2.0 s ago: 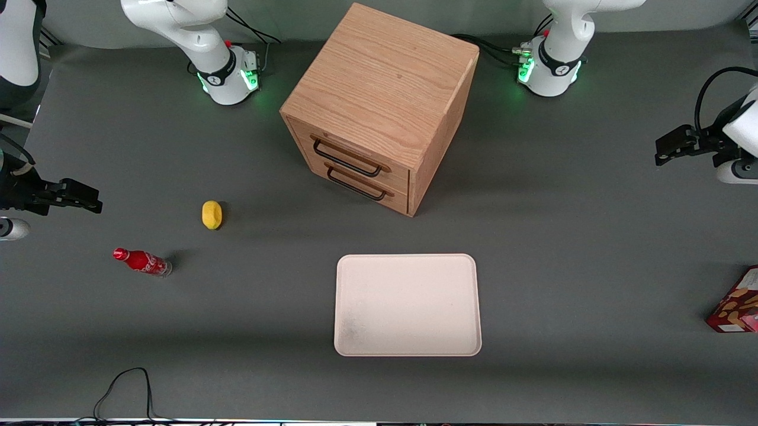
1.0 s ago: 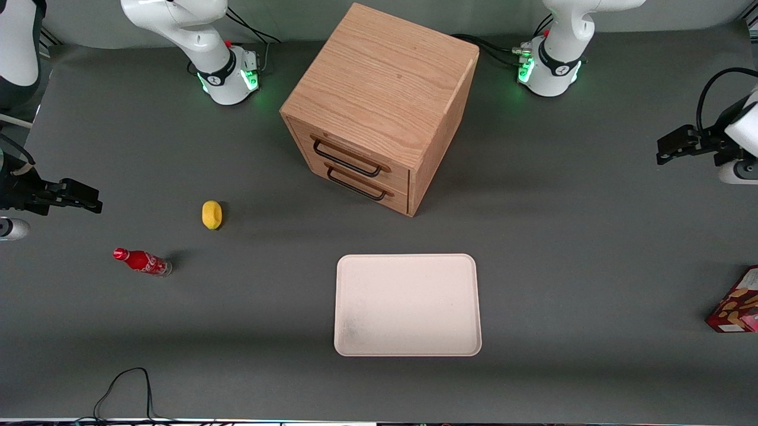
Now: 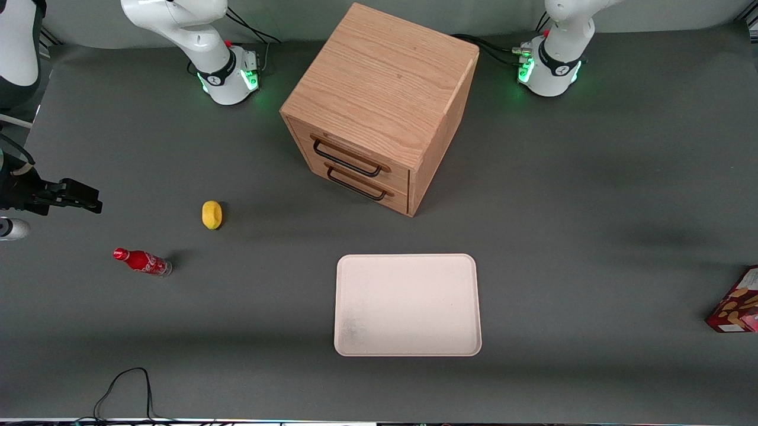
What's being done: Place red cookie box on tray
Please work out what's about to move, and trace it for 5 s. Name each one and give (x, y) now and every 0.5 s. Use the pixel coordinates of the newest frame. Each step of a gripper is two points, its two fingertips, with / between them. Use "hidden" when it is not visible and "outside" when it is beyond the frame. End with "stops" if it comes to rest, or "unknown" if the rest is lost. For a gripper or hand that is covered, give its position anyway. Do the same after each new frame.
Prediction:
red cookie box: (746, 302) (746, 302) (746, 302) (746, 302) (746, 302) (747, 302) (749, 301) (751, 300) (756, 281) hidden hidden

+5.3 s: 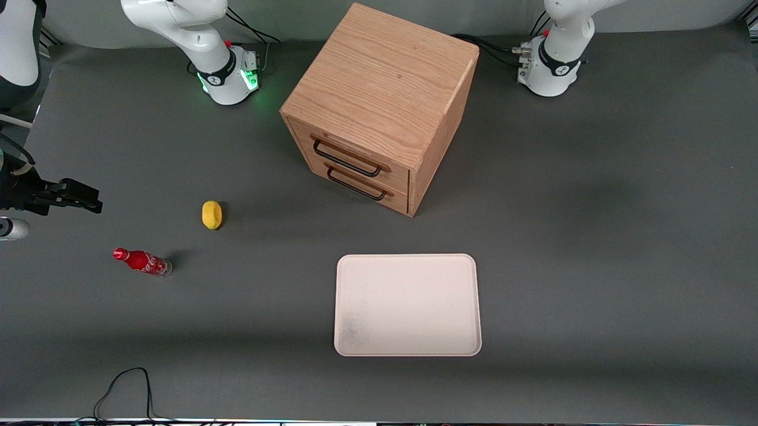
red cookie box: hidden (650, 208) (526, 218) (482, 244) (470, 273) (467, 291) (465, 296) stops
right gripper: outside (597, 185)/(615, 192) (508, 205)/(531, 209) (465, 235)/(490, 236) (455, 266)/(480, 267) (452, 284)/(477, 285) (450, 288)/(475, 290) (446, 291)/(478, 292) (471, 255)/(503, 257) (510, 204)/(538, 206) (562, 193)/(578, 202)

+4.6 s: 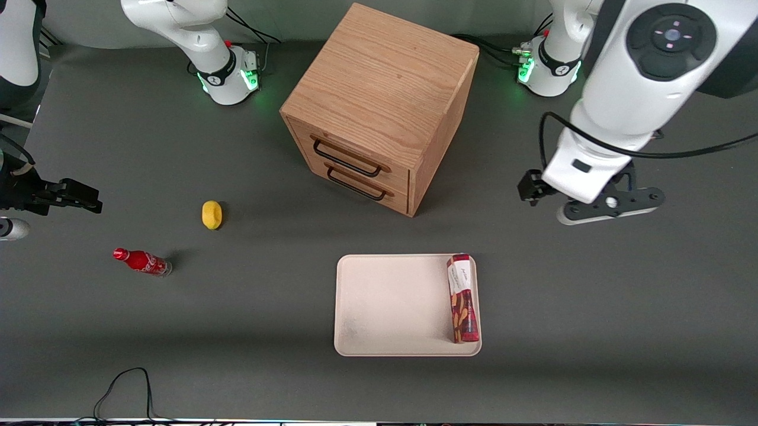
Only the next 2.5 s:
right gripper: (521, 189)/(547, 192) (577, 194)/(590, 206) (638, 190)/(641, 206) (653, 183)/(653, 200) (652, 175)/(652, 193) (651, 170)/(651, 189)

